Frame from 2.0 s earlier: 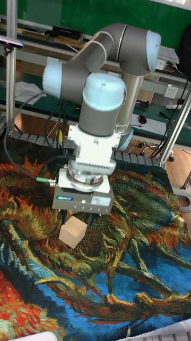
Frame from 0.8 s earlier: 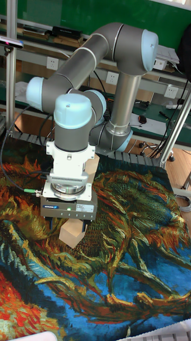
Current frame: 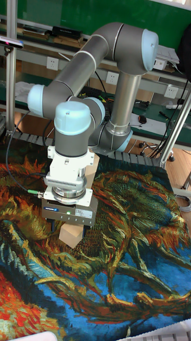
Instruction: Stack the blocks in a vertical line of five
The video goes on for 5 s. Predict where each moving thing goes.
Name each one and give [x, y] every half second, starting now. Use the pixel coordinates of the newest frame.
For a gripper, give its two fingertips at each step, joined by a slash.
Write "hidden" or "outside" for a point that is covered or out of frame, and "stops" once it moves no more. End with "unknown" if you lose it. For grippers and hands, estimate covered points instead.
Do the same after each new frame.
wooden cube block: [73, 232] [73, 232] [73, 232] [73, 232] [73, 232] [72, 231] [63, 226] [60, 224] [58, 224] [56, 223] [56, 223]
parallel-jaw gripper: [53, 232]/[84, 237] [53, 231]/[82, 240] [54, 230]/[83, 239] [54, 229]/[83, 238] [53, 229]/[82, 237] [55, 226]/[82, 234] [45, 220]/[74, 226] [44, 220]/[72, 224] [44, 221]/[73, 224] [44, 222]/[73, 224] [42, 223]/[72, 224]

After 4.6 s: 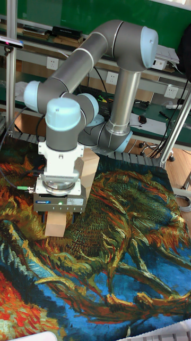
parallel-jaw gripper: [44, 222]/[73, 224] [42, 223]/[71, 224] [41, 223]/[70, 225] [39, 224]/[69, 225] [39, 224]/[69, 227] stops

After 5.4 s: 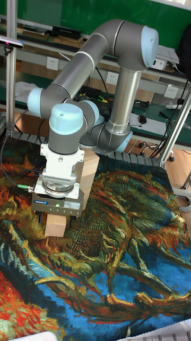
parallel-jaw gripper: [39, 223]/[69, 227] [38, 223]/[70, 227] [37, 223]/[71, 226] [36, 223]/[73, 226] [38, 224]/[72, 227] [41, 225]/[71, 229] [42, 226]/[70, 230] [43, 227]/[68, 230] [44, 228]/[66, 231] [44, 228]/[66, 231] [42, 228]/[68, 230]

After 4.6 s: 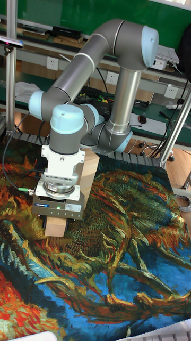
parallel-jaw gripper: [44, 228]/[66, 231] [41, 227]/[69, 230] [39, 227]/[70, 230] [39, 226]/[67, 228] [39, 224]/[65, 226] [41, 224]/[64, 226] [41, 224]/[65, 225] [38, 223]/[66, 225] [37, 223]/[67, 225] [39, 224]/[66, 225] [40, 224]/[64, 226]

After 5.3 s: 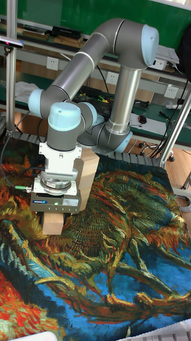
wooden cube block: [53, 221] [53, 221] [54, 221] [55, 219] [57, 217] [66, 204] [76, 192] [86, 186] [88, 178] [85, 167] [83, 157]
parallel-jaw gripper: [41, 224]/[64, 226] [41, 225]/[63, 227] [42, 225]/[64, 226] [44, 223]/[66, 224] [46, 221]/[68, 222] [54, 208]/[78, 209] [64, 196]/[88, 196] [74, 192]/[96, 188] [77, 183]/[98, 178] [75, 173]/[96, 167] [74, 162]/[93, 156]

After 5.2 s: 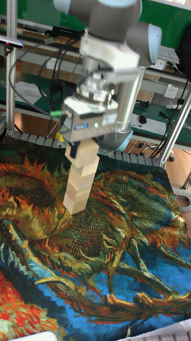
wooden cube block: [82, 153] [82, 151] [82, 149] [82, 148] [82, 148] [84, 149] [82, 144] [78, 136] [82, 139] [86, 141] [88, 143]
parallel-jaw gripper: [73, 158]/[92, 152] [74, 156]/[92, 150] [74, 154]/[92, 148] [74, 154]/[92, 147] [74, 155]/[92, 148] [76, 155]/[94, 148] [74, 150]/[92, 143] [70, 141]/[87, 136] [74, 144]/[91, 138] [78, 147]/[95, 141] [80, 149]/[97, 143]

